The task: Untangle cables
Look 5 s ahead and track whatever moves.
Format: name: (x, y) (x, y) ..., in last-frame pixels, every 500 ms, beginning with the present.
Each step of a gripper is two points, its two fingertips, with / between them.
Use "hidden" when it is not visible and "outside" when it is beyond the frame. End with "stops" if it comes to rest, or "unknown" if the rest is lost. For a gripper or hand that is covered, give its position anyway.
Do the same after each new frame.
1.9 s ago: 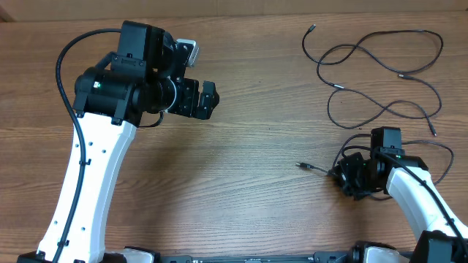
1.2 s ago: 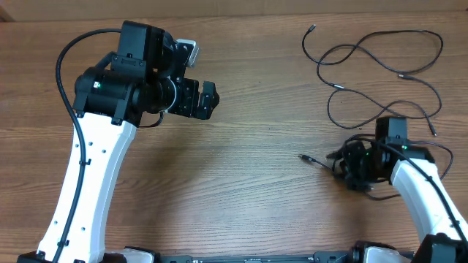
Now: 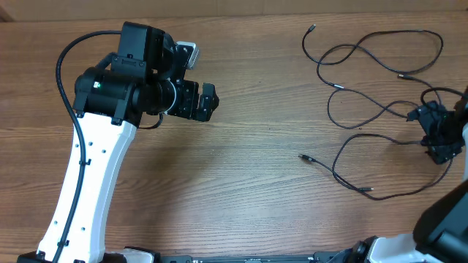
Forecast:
short black cable: (384, 167) (384, 167) (385, 167) (387, 169) (389, 171) (390, 175) (390, 180) (390, 180) (390, 180) (388, 178) (386, 176)
robot's right gripper: (409, 123)/(428, 152) (407, 132)/(417, 148) (415, 136)/(425, 150) (413, 138)/(420, 148) (418, 143)/(421, 147) (420, 150)/(422, 153) (409, 140)/(418, 158) (352, 140)/(367, 155) (341, 152)/(351, 160) (342, 149)/(346, 152) (339, 144)/(343, 148)

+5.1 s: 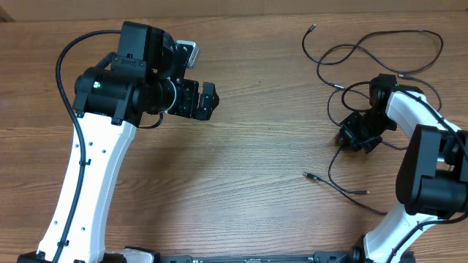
robot's right gripper: (339, 144)/(343, 148) (340, 143)/(353, 154) (337, 146)/(361, 162) (323, 181)/(345, 196) (317, 180)/(336, 197) (318, 171)/(335, 189) (316, 160)/(333, 178) (342, 133)/(366, 157) (391, 124)/(416, 154) (373, 128)/(394, 159) (355, 141)/(384, 166)

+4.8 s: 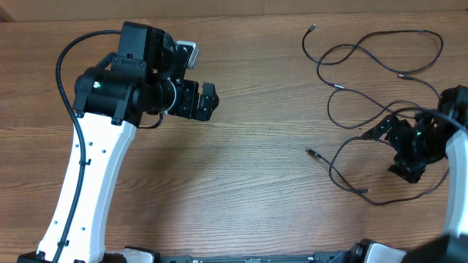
robot's right gripper: (363, 138)/(388, 167) (341, 164)/(373, 183) (338, 188)/(372, 207) (339, 187)/(372, 206) (343, 175)/(378, 193) (338, 160)/(372, 168) (325, 162)/(361, 151) (322, 160)/(358, 145) (317, 160)/(353, 144) (317, 159)/(353, 143) (322, 156)/(359, 143)

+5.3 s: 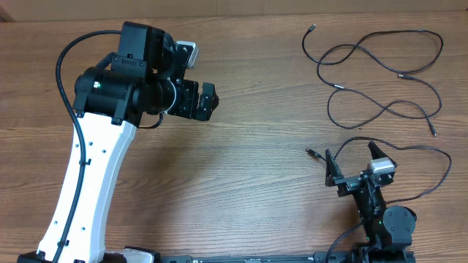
robot's left gripper: (179, 95)/(217, 102) (179, 95)/(217, 102) (179, 95)/(217, 102) (179, 95)/(217, 102) (179, 95)/(217, 102) (179, 95)/(217, 102) (179, 95)/(217, 102) (179, 95)/(217, 102) (177, 95)/(215, 102) (160, 132)/(198, 138) (152, 139)/(190, 146)
robot's right gripper: (328, 152)/(367, 143) (337, 149)/(377, 145) stops

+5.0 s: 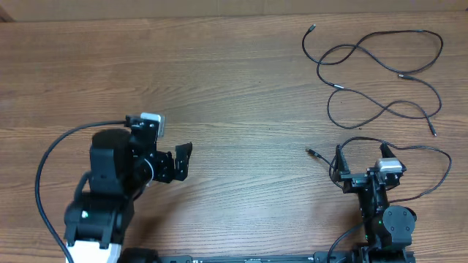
robot's left gripper: (152, 139)/(190, 146) (147, 150)/(186, 158) (134, 154)/(175, 161) (136, 158)/(177, 165) (135, 160)/(176, 169) (137, 158)/(178, 167) (133, 150)/(174, 158) (115, 148)/(157, 146) (109, 157)/(149, 149) stops

